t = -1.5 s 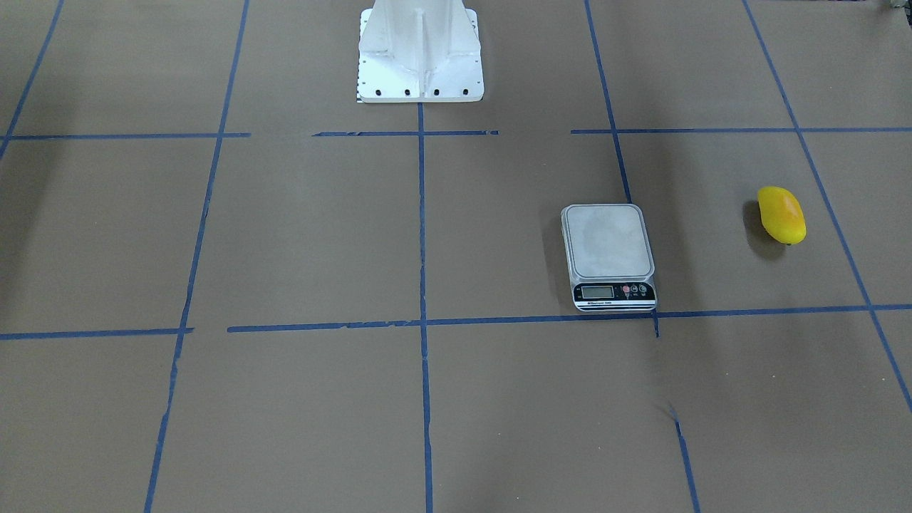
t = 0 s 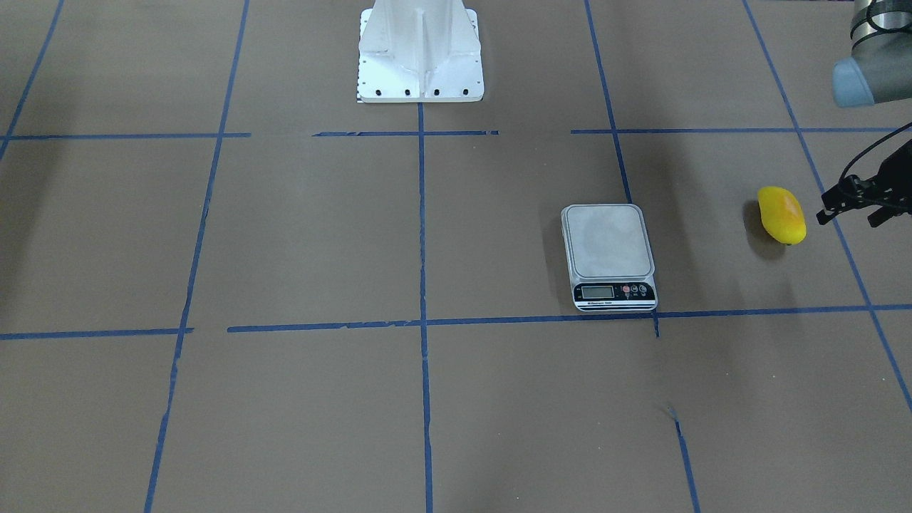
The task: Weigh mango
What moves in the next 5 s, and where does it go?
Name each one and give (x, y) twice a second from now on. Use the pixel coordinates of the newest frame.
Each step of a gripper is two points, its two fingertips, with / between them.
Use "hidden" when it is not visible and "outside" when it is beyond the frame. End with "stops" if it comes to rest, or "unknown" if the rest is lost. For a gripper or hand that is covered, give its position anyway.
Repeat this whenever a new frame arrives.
yellow mango: (781, 215) (781, 215) (781, 215) (781, 215) (779, 215) (731, 226) (685, 237) (653, 243) (625, 248) stops
black robot gripper: (844, 198)/(849, 208) (815, 200)/(822, 210) (790, 203)/(802, 212) (777, 208)/(797, 214) (773, 206)/(795, 213) (725, 217)/(748, 223) (678, 227)/(703, 233) (644, 234)/(671, 239) (616, 239)/(643, 245) outside outside

